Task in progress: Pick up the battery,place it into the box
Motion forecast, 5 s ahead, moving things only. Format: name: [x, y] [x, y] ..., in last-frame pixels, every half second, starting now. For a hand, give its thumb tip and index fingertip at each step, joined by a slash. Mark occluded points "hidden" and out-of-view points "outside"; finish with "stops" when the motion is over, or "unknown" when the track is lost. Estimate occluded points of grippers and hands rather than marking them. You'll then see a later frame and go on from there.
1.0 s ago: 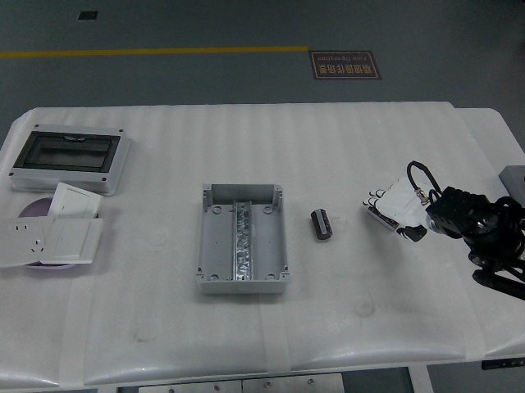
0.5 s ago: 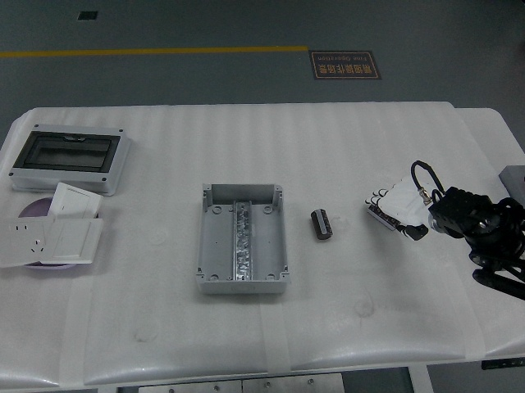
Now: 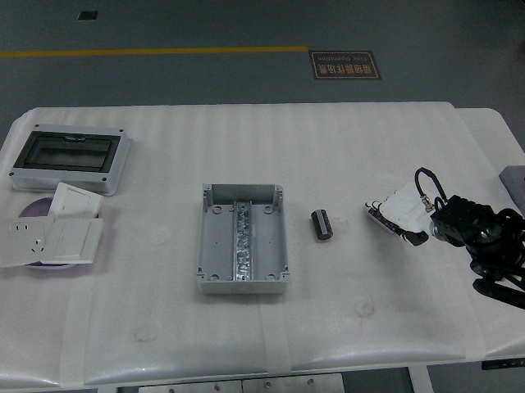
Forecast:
dark cylindrical battery: [383, 219] [345, 183] [268, 125] [255, 186] [257, 210] [263, 222] stops
white five-fingered robot hand: [395, 230]/[367, 205] [354, 199]/[335, 162] [272, 150]/[262, 97] [262, 205]/[244, 163] [267, 218]/[250, 177] [290, 211]/[278, 167] [331, 220]/[321, 175] [338, 235]/[325, 192] [327, 240]/[311, 199] [322, 243]/[307, 205] [323, 231]/[308, 202]

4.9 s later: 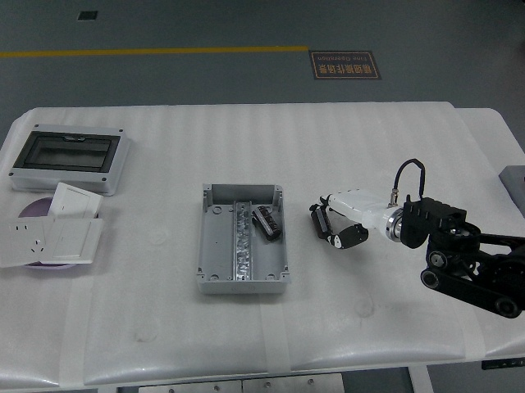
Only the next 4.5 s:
dark cylindrical battery: [322, 223] [310, 192] [274, 175] [251, 188] [247, 214] [225, 228] [211, 231] stops
white five-fingered robot hand: [326, 237]/[310, 209] [313, 207]/[299, 175] [278, 193]/[265, 156] [255, 206]/[243, 168] [251, 215]/[244, 179] [256, 204]/[256, 168] [300, 163]/[308, 127] [356, 124]/[372, 90] [373, 126]/[391, 93] [384, 125]/[404, 93]

